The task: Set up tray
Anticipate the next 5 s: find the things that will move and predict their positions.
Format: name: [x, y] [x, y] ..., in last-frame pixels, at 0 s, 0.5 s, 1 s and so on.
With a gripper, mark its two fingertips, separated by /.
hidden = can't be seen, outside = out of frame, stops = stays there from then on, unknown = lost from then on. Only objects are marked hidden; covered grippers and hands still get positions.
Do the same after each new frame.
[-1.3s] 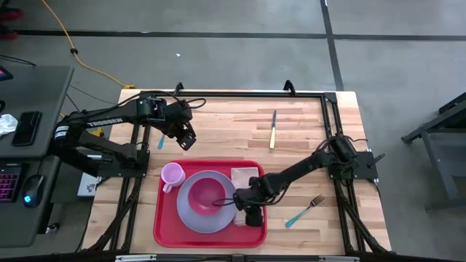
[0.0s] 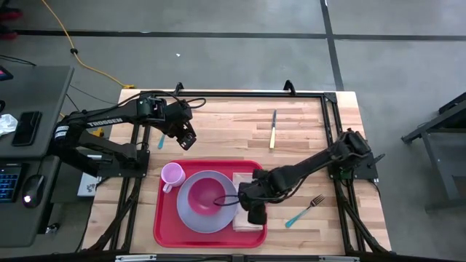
robot's left gripper: [185, 133]/[190, 138] [186, 130]/[190, 136] [173, 120]/[177, 126] [164, 123]/[167, 129] [167, 133]/[170, 139] [165, 134]/[168, 140] [165, 134]/[168, 140] [166, 139]/[168, 145] [166, 144]/[167, 150] stops
robot's right gripper: [250, 207]/[251, 197] [273, 192]/[275, 182] [289, 191]/[294, 182] [298, 205]/[307, 199] [303, 213]/[312, 210] [302, 224]/[312, 221] [305, 222]/[315, 220] [306, 220]/[316, 219] [311, 202]/[322, 201] [316, 196]/[326, 195] [304, 215]/[314, 214]

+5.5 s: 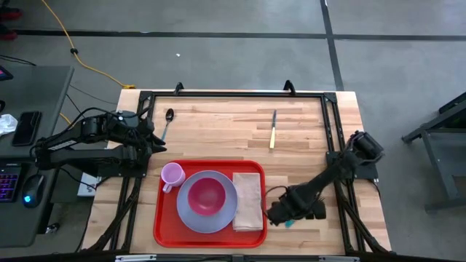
robot's right gripper: [295, 216]/[305, 216] [287, 220]/[297, 218] [306, 216]/[316, 215] [309, 221]/[320, 221] [307, 232]/[319, 232] [296, 219]/[307, 220] [269, 225]/[279, 224] [270, 224]/[280, 223] [254, 228]/[263, 227] [255, 235]/[264, 236] [267, 238]/[277, 239]

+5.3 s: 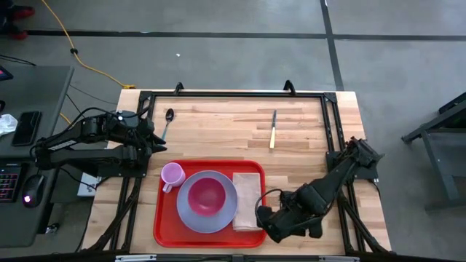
robot's right gripper: [276, 231]/[287, 233] [289, 228]/[300, 231] [287, 219]/[298, 220] [283, 214]/[294, 214] [289, 220]/[300, 220] [303, 230]/[313, 231] [302, 214]/[311, 216] [299, 213]/[309, 215] [300, 211]/[309, 213] [299, 211]/[308, 213] [299, 211]/[305, 212]

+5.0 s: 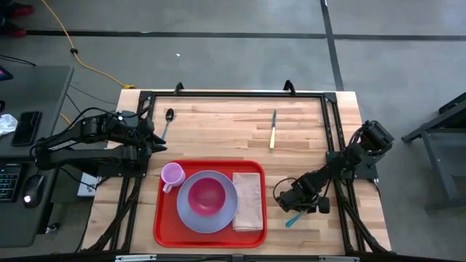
teal-handled fork: [305, 210] [304, 210] [301, 210] [301, 208] [299, 203] [292, 206] [280, 208] [255, 201] [248, 206] [246, 209] [246, 205]
robot's right gripper: [299, 211]/[305, 212] [298, 210]/[301, 210] [299, 210]/[299, 210] [300, 210]/[300, 210] [299, 204]/[299, 204] [290, 209]/[290, 209] [278, 211]/[278, 211] [253, 200]/[253, 200] [244, 206]/[244, 206] [244, 205]/[244, 205] [246, 198]/[246, 198]

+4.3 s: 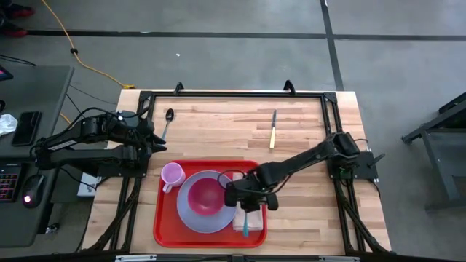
teal-handled fork: [246, 210] [246, 206] [247, 202] [247, 199] stops
robot's left gripper: [166, 143]/[167, 149] [166, 143]/[167, 149] [166, 143]/[167, 149] [166, 143]/[167, 149] [166, 143]/[167, 149] [166, 143]/[167, 149] [166, 143]/[167, 149] [166, 143]/[167, 149] [166, 142]/[167, 149] [173, 126]/[175, 132] [178, 108]/[184, 113]
robot's right gripper: [245, 211]/[245, 211] [245, 198]/[245, 198] [247, 200]/[247, 200] [246, 201]/[246, 201] [249, 201]/[251, 201] [248, 204]/[252, 203] [249, 201]/[253, 201] [246, 185]/[250, 185] [243, 171]/[247, 169] [243, 137]/[247, 136] [256, 115]/[260, 114]

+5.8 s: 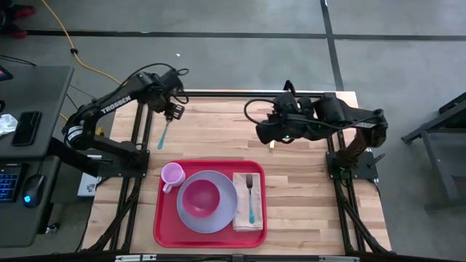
robot's left gripper: [162, 110]/[169, 113] [164, 117]/[171, 119] [165, 120]/[172, 123] [161, 125]/[168, 127] [165, 122]/[172, 123] [163, 121]/[170, 123] [163, 123]/[170, 125] [164, 122]/[170, 124] [167, 124]/[174, 126] [173, 127]/[178, 128] [175, 127]/[177, 127]
robot's right gripper: [267, 114]/[270, 112] [292, 125]/[295, 124] [291, 136]/[294, 135] [293, 142]/[297, 141] [292, 141]/[295, 140] [289, 143]/[293, 142] [288, 143]/[291, 142] [287, 143]/[290, 142] [284, 145]/[287, 144] stops

